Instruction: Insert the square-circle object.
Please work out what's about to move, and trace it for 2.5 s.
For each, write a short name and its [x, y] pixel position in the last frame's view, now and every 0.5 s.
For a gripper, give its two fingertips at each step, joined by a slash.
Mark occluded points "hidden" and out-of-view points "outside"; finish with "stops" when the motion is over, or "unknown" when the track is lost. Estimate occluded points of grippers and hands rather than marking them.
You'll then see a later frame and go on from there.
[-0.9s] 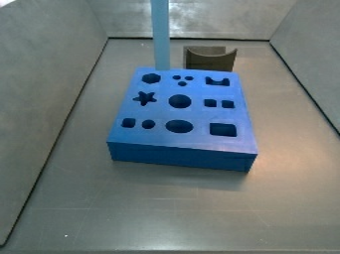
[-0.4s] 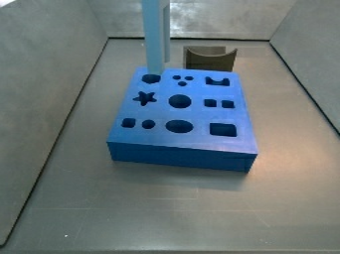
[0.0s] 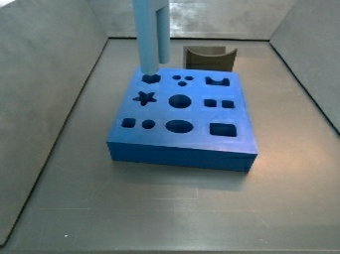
light blue square-circle peg: [152, 5] [151, 11] [150, 34] [144, 49] [138, 64] [134, 73]
robot gripper: outside outside [148, 11]/[147, 6] [140, 30]/[141, 24] [132, 49]/[136, 42] [127, 60]/[132, 53]

